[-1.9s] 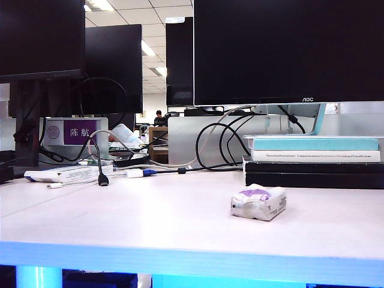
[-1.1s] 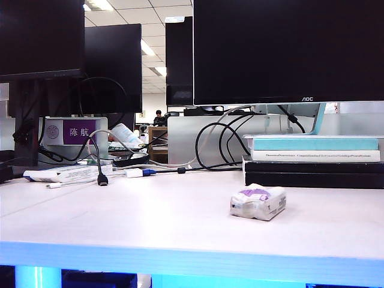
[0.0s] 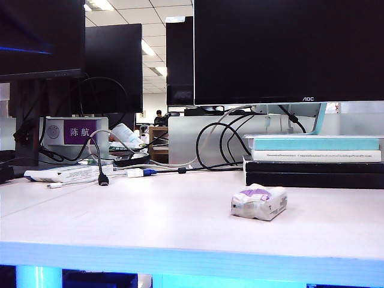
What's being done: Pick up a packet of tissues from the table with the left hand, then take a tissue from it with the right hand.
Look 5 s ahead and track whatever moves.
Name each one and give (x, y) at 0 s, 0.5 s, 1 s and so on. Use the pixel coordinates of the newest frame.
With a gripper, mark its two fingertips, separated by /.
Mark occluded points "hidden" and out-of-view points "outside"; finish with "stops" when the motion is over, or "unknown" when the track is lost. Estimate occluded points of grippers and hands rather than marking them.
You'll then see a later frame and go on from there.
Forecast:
white and purple tissue packet: (259, 203) (259, 203) (259, 203) (259, 203) (259, 203) (259, 203) (259, 203) (259, 203) (266, 204) (248, 149) (225, 92)
folded cream tissue: (261, 197) (261, 197) (261, 197) (261, 197) (261, 197) (261, 197) (261, 197) (261, 197) (267, 197) (248, 141) (224, 82)
left gripper: (53, 51)/(50, 53) (114, 86)/(111, 90) (155, 95)/(146, 105) (201, 104)/(170, 122) (257, 130)/(208, 144) (275, 159)/(225, 167) (284, 187)/(235, 190) (291, 208)/(242, 207) (280, 212)/(251, 205) (252, 157)/(231, 152) (222, 97)/(204, 100)
right gripper: outside (376, 136)/(379, 141) (367, 133)/(370, 138) (359, 128)/(362, 133) (357, 124)/(361, 130) (358, 124)/(362, 129) (359, 124)/(362, 130) (358, 124)/(362, 129) (359, 124)/(362, 129) (337, 92)/(340, 101) (313, 26)/(314, 48)

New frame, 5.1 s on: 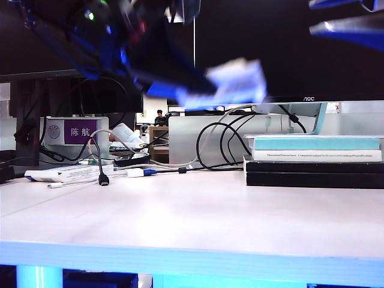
white and purple tissue packet: (221, 86) (267, 37) (294, 36) (297, 60) (296, 46) (300, 32) (310, 35) (310, 45) (294, 40) (296, 49) (254, 92)
folded cream tissue: (221, 76) (265, 25) (293, 24) (299, 48) (301, 33) (306, 20) (316, 24) (314, 32) (303, 25) (326, 25) (329, 43)
left gripper: (217, 90)/(200, 95) (260, 39)/(241, 53) (289, 35)/(266, 51) (265, 65)/(247, 78) (284, 48)/(264, 60) (303, 39)/(281, 51) (299, 52)/(285, 61) (292, 77)/(265, 80) (309, 47)/(283, 56) (299, 57)/(276, 66) (255, 103)/(236, 105)
right gripper: (310, 4)/(310, 30) (305, 0)/(308, 9) (328, 1)/(330, 13) (316, 28)/(325, 37) (313, 15)/(325, 20) (317, 2)/(328, 9) (322, 8)/(336, 17) (324, 13)/(335, 20) (308, 6)/(320, 12) (329, 9)/(342, 18) (342, 20)/(350, 25)

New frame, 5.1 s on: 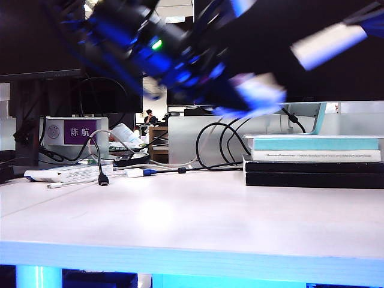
white and purple tissue packet: (250, 97) (183, 117) (167, 136) (179, 189) (182, 191) stops
folded cream tissue: (329, 45) (354, 151) (349, 195) (346, 209) stops
left gripper: (250, 109)/(232, 109) (190, 126)/(175, 126) (176, 145)/(162, 145) (179, 144)/(149, 149) (122, 74)/(98, 91) (23, 47)/(3, 55) outside outside outside outside outside
right gripper: (344, 21)/(350, 26) (358, 123)/(364, 126) (347, 172)/(370, 177) (340, 147)/(372, 170) (346, 65)/(373, 86) outside outside outside outside outside outside

